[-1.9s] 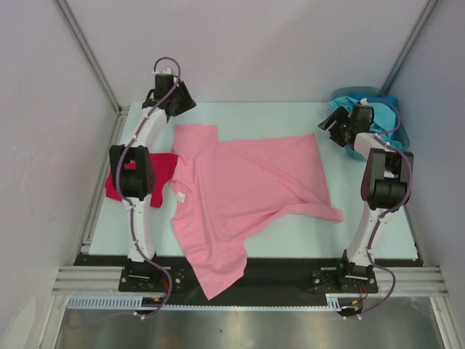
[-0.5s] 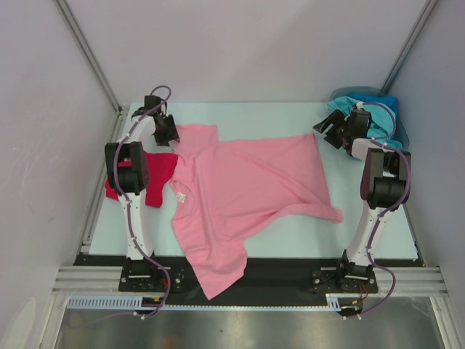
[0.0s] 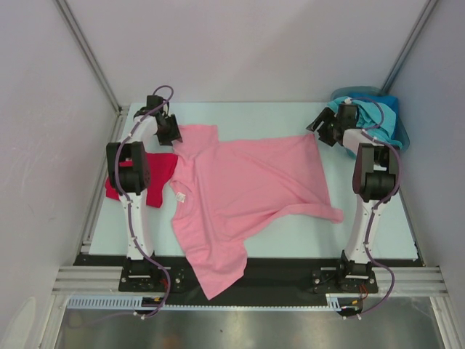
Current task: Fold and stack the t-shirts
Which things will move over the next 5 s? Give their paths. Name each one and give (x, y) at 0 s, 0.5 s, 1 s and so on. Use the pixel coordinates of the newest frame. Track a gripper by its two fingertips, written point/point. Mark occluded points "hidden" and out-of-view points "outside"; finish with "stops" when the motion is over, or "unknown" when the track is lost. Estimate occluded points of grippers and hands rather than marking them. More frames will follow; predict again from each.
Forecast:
pink t-shirt: (240, 192) (240, 192) (240, 192) (240, 192) (240, 192) (240, 192) (241, 182) (251, 167) stops
robot's left gripper: (173, 144)/(182, 141) (174, 144)/(182, 141) (176, 144)/(183, 141) (185, 144)/(188, 143) (185, 144)/(185, 144) (183, 142)/(183, 142) (183, 125)/(183, 125) (185, 122)/(185, 122) (175, 119)/(183, 115) (176, 108)/(186, 102) (217, 166)/(227, 163)
robot's right gripper: (309, 129)/(320, 139) (308, 134)/(321, 143) (306, 134)/(316, 141) (301, 134)/(310, 141) (306, 140)/(307, 142) (309, 140)/(309, 140) (312, 124)/(312, 124) (317, 103)/(317, 103) (309, 101)/(324, 114) (303, 93)/(319, 107) (318, 137)/(333, 154)

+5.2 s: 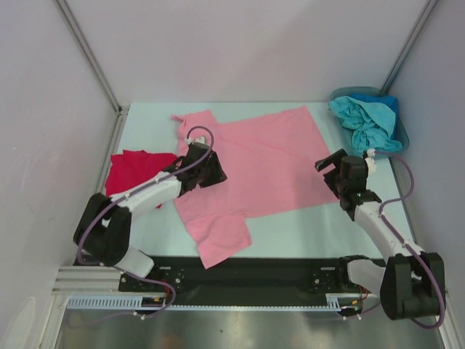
robot's left gripper: (216, 180)/(226, 177) (215, 215)/(224, 213) (206, 235)/(214, 233) (192, 247)/(201, 245) (192, 247)/(201, 245) (198, 244)/(207, 242) (199, 243)/(208, 241) (199, 243)/(207, 241) (204, 240)/(204, 240) (200, 236)/(200, 236) (187, 234)/(187, 234)
robot's right gripper: (318, 162)/(331, 181) (321, 184)/(334, 201) (331, 190)/(343, 209) (331, 186)/(343, 205) (330, 187)/(341, 206) (335, 184)/(344, 204) (337, 180)/(345, 198) (338, 184)/(343, 197) (339, 192)/(339, 192) (344, 194)/(344, 194) (340, 200)/(340, 200)

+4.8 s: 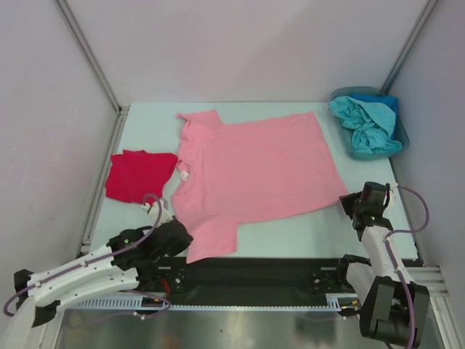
pink t-shirt: (251, 174) (249, 174) (249, 173) (250, 165) (251, 160) (251, 158) stops
robot's left gripper: (191, 237)/(191, 237) (183, 230)/(183, 230) (181, 226)/(181, 226) (182, 201)/(182, 201) (183, 189)/(183, 189) (181, 172)/(181, 172) (173, 168)/(173, 168) (176, 166)/(176, 166) (172, 172)/(181, 168) (169, 165)/(186, 157) (189, 131)/(205, 125)
robot's right gripper: (342, 197)/(342, 197) (338, 204)/(338, 204) (339, 199)/(339, 199) (339, 187)/(339, 187) (338, 179)/(338, 179) (335, 177)/(335, 177) (335, 167)/(335, 167) (334, 161)/(334, 161) (330, 161)/(332, 165) (323, 143)/(332, 157) (308, 111)/(317, 124)

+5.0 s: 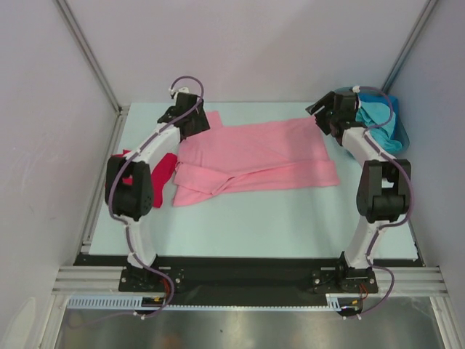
robot's left gripper: (189, 132)/(204, 126) (173, 136)/(186, 129) (174, 131)/(186, 125) (184, 134)/(195, 128) (188, 136)/(198, 130) (188, 138)/(198, 133) (185, 134)/(194, 128) (183, 136)/(192, 130) (184, 138)/(193, 133) (187, 137)/(193, 134) (191, 137)/(191, 137)
robot's right gripper: (308, 109)/(318, 122) (316, 108)/(326, 119) (305, 114)/(314, 124) (303, 114)/(313, 122) (314, 112)/(325, 121) (317, 124)/(331, 133) (312, 127)/(325, 136) (307, 122)/(320, 131) (307, 122)/(319, 130) (311, 126)/(316, 130) (316, 129)/(316, 129)

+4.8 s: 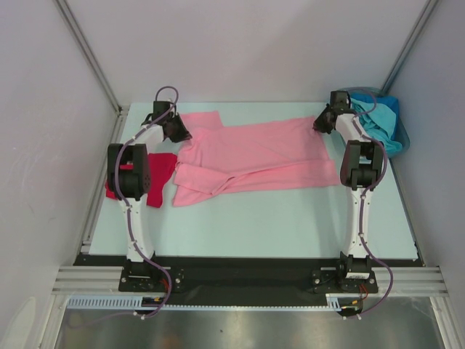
robot's left gripper: (191, 137)/(191, 137) (190, 137)/(190, 137) (188, 129)/(188, 129) (188, 132)/(188, 132) (188, 132)/(188, 132) (181, 134)/(191, 128) (204, 171)/(214, 166) (197, 203)/(208, 197) (187, 213)/(197, 206) (180, 218)/(187, 209) (174, 211)/(181, 202)
robot's right gripper: (315, 129)/(316, 129) (316, 130)/(316, 130) (317, 134)/(317, 134) (323, 136)/(323, 136) (322, 126)/(330, 134) (320, 125)/(332, 139) (325, 157)/(336, 172) (324, 176)/(335, 191) (330, 182)/(338, 198) stops

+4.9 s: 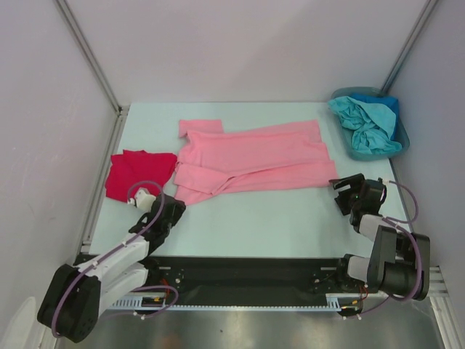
pink t-shirt: (251, 159) (251, 159) (251, 159) (253, 161) (254, 162) (257, 170) (258, 175) (259, 177) stops
robot's left gripper: (175, 212)/(181, 202) (174, 204)/(180, 196) (177, 199)/(181, 195) (177, 197)/(177, 197) (168, 194)/(168, 194) (168, 201)/(168, 201) (168, 214)/(168, 213) (163, 222)/(171, 209) (163, 215)/(171, 202) (201, 140)/(211, 131) (197, 113)/(210, 109)
robot's right gripper: (331, 180)/(337, 197) (331, 176)/(335, 192) (331, 182)/(331, 182) (336, 182)/(336, 182) (341, 188)/(341, 188) (346, 199)/(346, 199) (345, 210)/(345, 210) (342, 199)/(348, 217) (344, 182)/(350, 200) (328, 131)/(337, 146) (316, 124)/(329, 134)

